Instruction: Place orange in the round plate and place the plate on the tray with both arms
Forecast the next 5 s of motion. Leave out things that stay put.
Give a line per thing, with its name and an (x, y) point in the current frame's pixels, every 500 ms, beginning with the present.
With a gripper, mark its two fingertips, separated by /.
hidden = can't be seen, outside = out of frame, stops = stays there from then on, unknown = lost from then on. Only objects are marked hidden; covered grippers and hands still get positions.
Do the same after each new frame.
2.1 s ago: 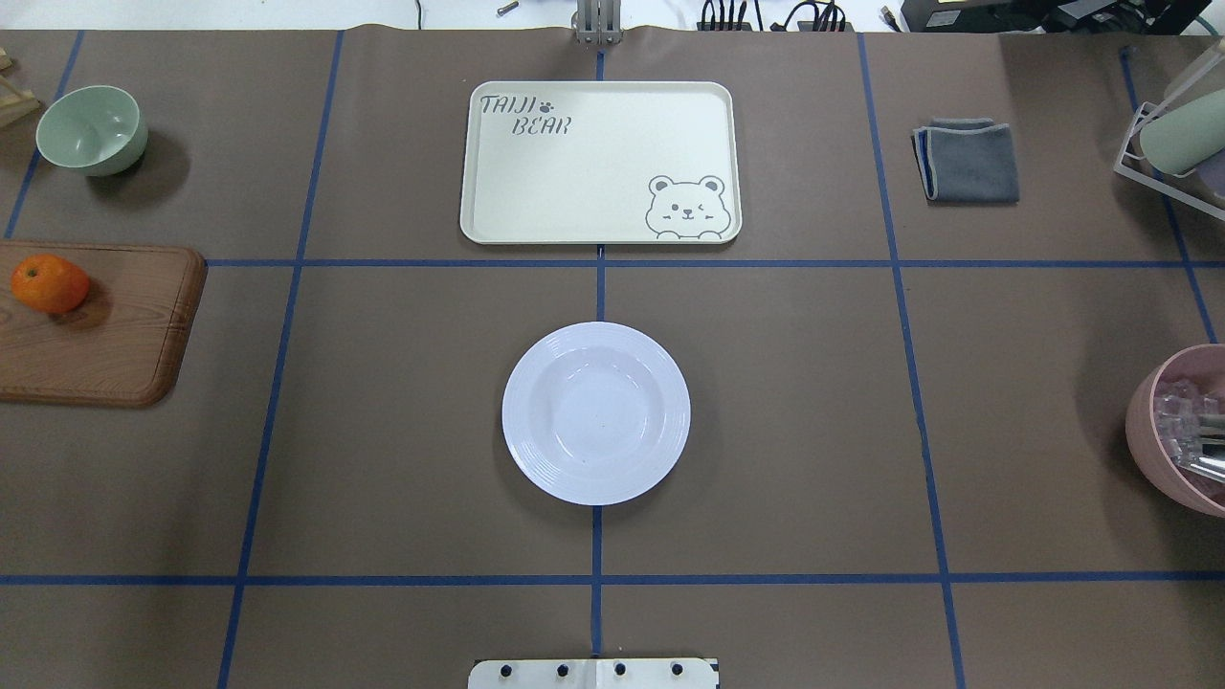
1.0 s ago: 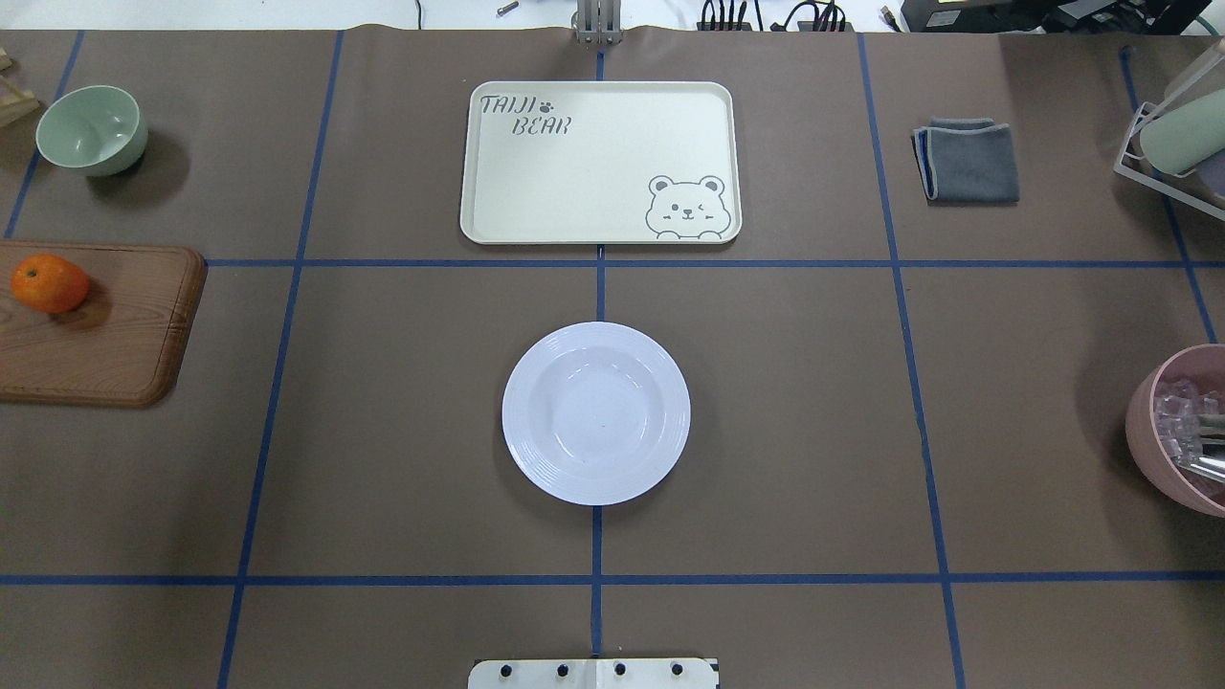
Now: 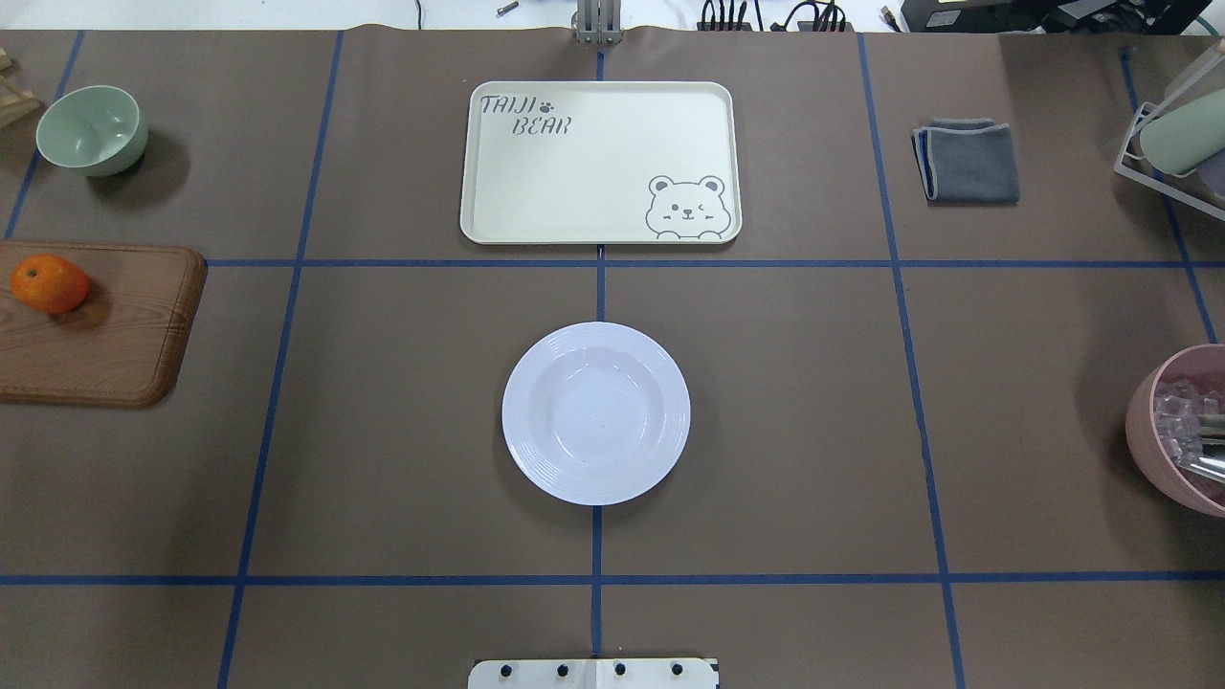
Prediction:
robot's left gripper: outside outside outside outside outside outside outside outside/(52, 249) (7, 265)/(75, 268) (13, 270)/(80, 273) (29, 275)/(91, 278)

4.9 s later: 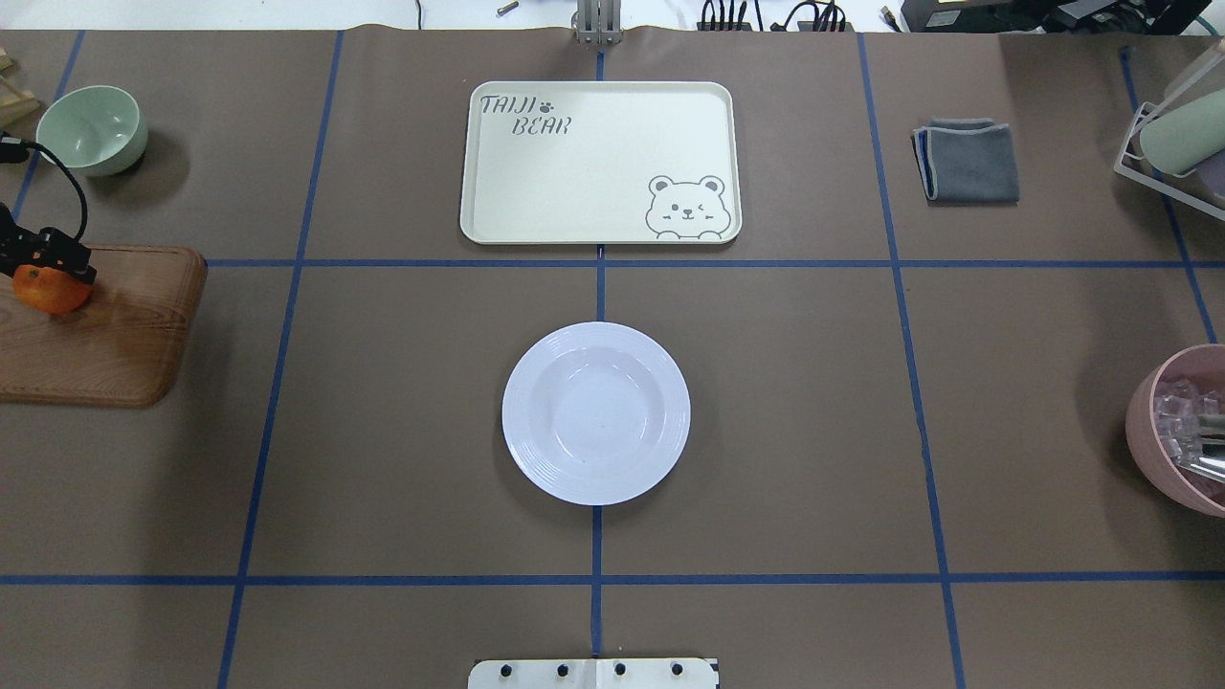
orange: (52, 283) (105, 255) (157, 227) (293, 227) (476, 293) (559, 353) (575, 397) (594, 406) (603, 400) stops
robot's left gripper: (26, 272)/(91, 276) (43, 284)/(94, 286) (96, 238)/(150, 237) (275, 225)/(333, 213) (469, 295)/(528, 278) (549, 365)/(603, 349) (539, 388)/(598, 371) (499, 394)/(572, 374) (394, 288)/(471, 271) (212, 180)/(290, 164) (54, 145)/(139, 137)
robot's right gripper: outside outside outside outside outside outside outside outside outside (1091, 204)/(1156, 215) (918, 230)/(981, 241)

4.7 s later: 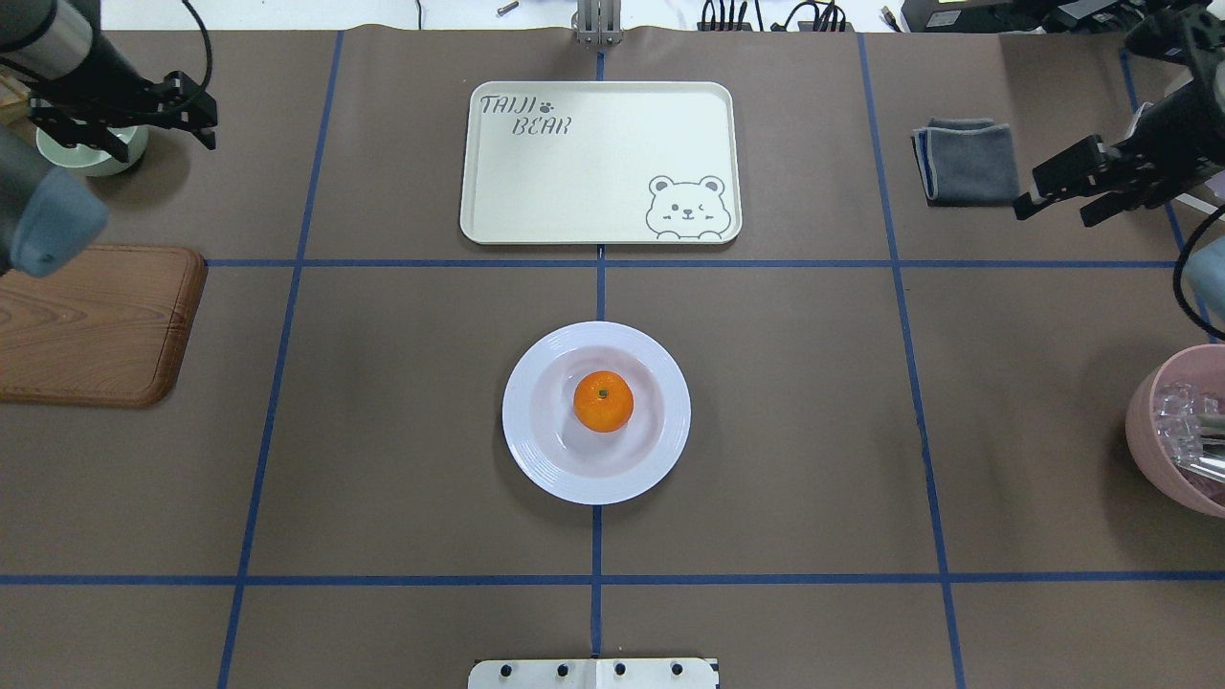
orange: (603, 400) (603, 400) (603, 400) (603, 400) (603, 400) (603, 400) (603, 400) (601, 400) (596, 400) (581, 397) (545, 387)
white round plate: (595, 411) (595, 411) (595, 411) (595, 411) (595, 411) (595, 411) (595, 411) (593, 411) (589, 411) (575, 409) (553, 401)
robot's left gripper: (128, 154)/(209, 143) (25, 151)/(111, 143) outside/(59, 143) outside/(53, 146) stops
robot's right gripper: (1014, 215)/(1077, 222) (849, 251)/(910, 268) (720, 324)/(777, 342) (678, 352)/(729, 371) (650, 381)/(698, 398) (641, 394)/(690, 411) (626, 392)/(675, 411) (618, 393)/(668, 413) (609, 391)/(659, 411) (602, 388)/(647, 409) (600, 391)/(619, 400)

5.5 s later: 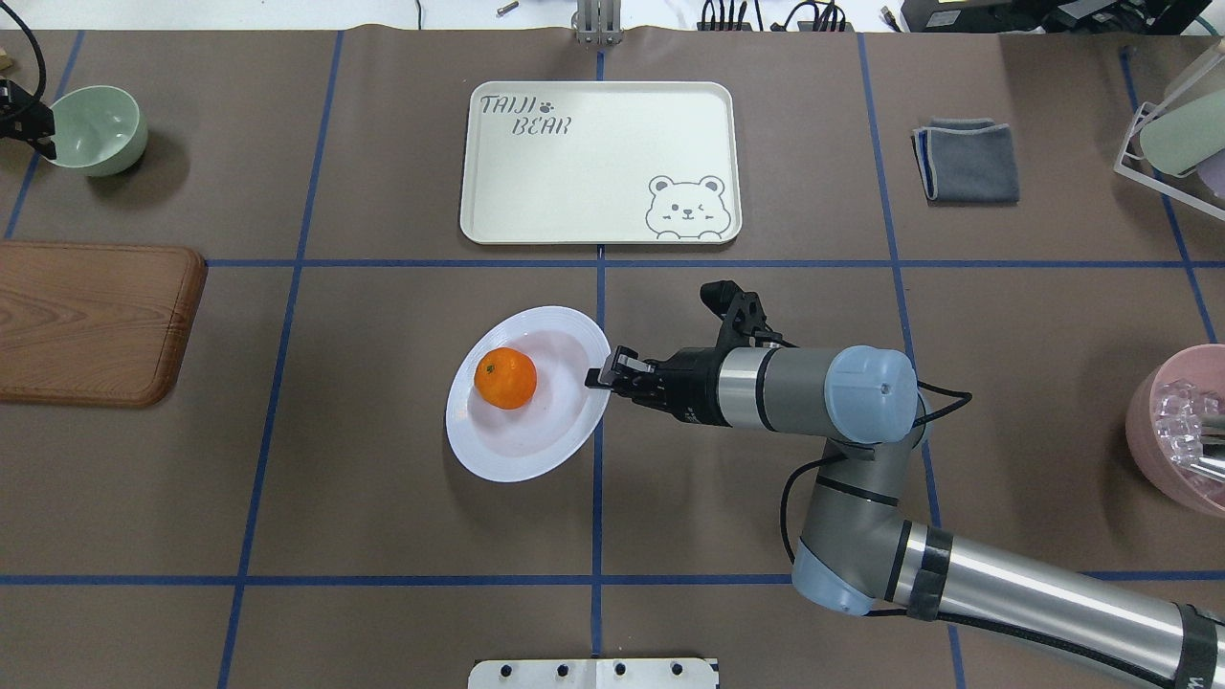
orange: (505, 377) (504, 317) (524, 219) (551, 136) (584, 117) (598, 112) (599, 121) stops
white round plate: (528, 392) (527, 329) (543, 234) (565, 153) (595, 130) (609, 125) (611, 139) stops
robot's left gripper: outside/(48, 151) outside/(48, 151) outside/(50, 150) outside/(51, 148) outside/(52, 147) outside/(55, 144) outside/(56, 143) outside/(56, 143) outside/(52, 149) outside/(16, 181) outside
robot's right gripper: (586, 375)/(589, 377) (588, 323)/(590, 325) (602, 223)/(603, 226) (622, 171)/(624, 174) (646, 140)/(648, 143) (652, 140)/(653, 143) (656, 165)/(678, 187) (747, 183)/(811, 205) (1007, 191)/(1087, 181) outside outside

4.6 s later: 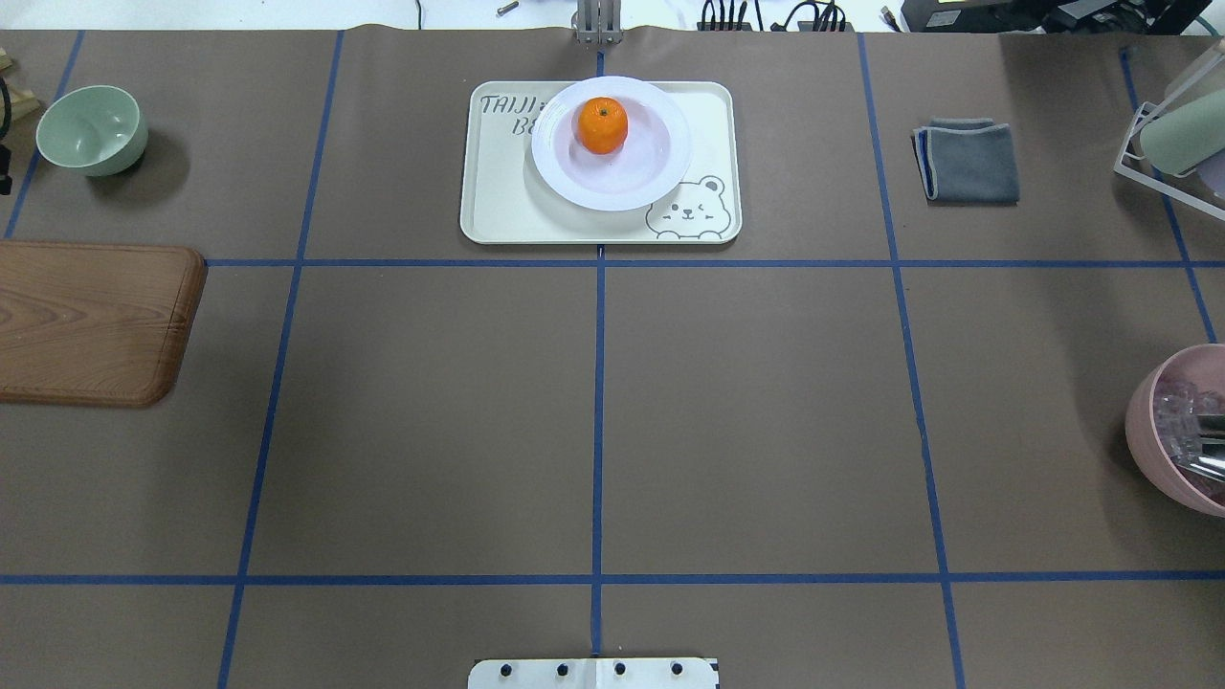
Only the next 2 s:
robot's left gripper: outside/(0, 188) outside outside outside outside

